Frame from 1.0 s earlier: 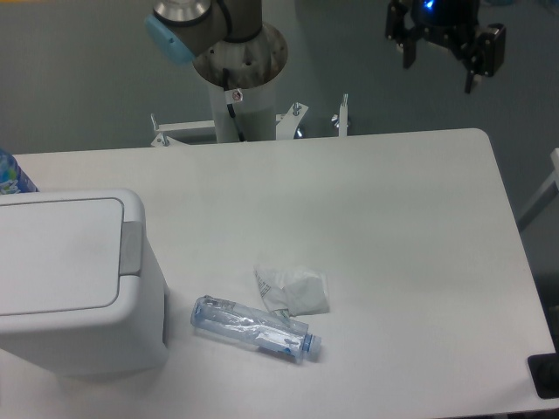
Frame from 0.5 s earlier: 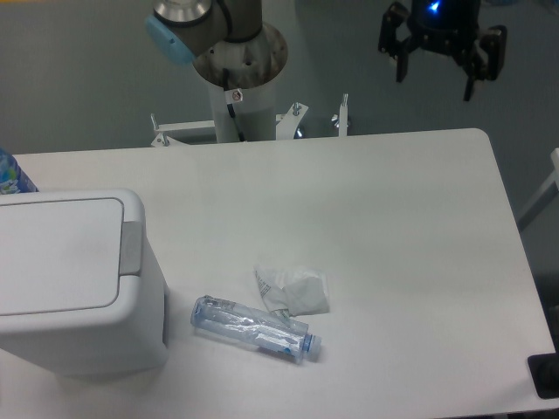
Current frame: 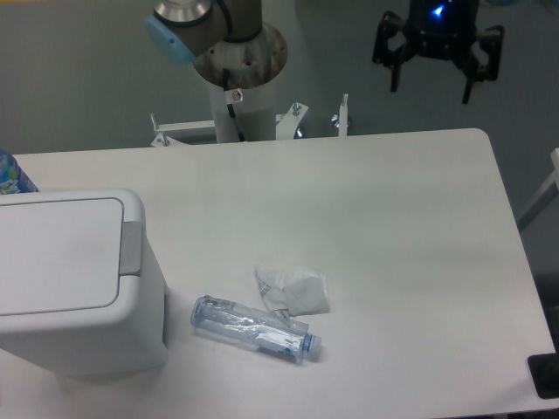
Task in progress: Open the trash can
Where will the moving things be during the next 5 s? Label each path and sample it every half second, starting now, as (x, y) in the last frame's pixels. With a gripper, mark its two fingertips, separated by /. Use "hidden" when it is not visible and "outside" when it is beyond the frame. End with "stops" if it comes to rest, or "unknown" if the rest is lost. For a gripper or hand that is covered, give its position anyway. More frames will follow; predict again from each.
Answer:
gripper: (465, 97)/(400, 86) (445, 106)/(378, 98) (370, 148)/(303, 141) (301, 185)/(233, 173) (258, 216)/(192, 206) (237, 245)/(169, 242) (217, 258)/(150, 254) (206, 262)/(140, 257) (201, 263)/(135, 258) stops

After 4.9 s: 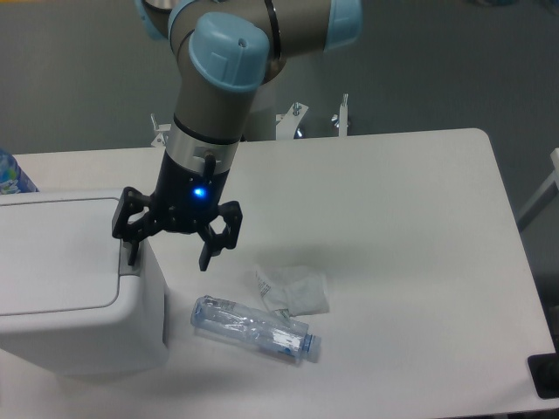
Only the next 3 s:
gripper: (201, 265)/(135, 260) (202, 265)/(136, 260) (206, 266)/(141, 262) (205, 266)/(138, 261) (282, 245)/(208, 256) (369, 208)/(297, 212) (424, 174)/(357, 169)

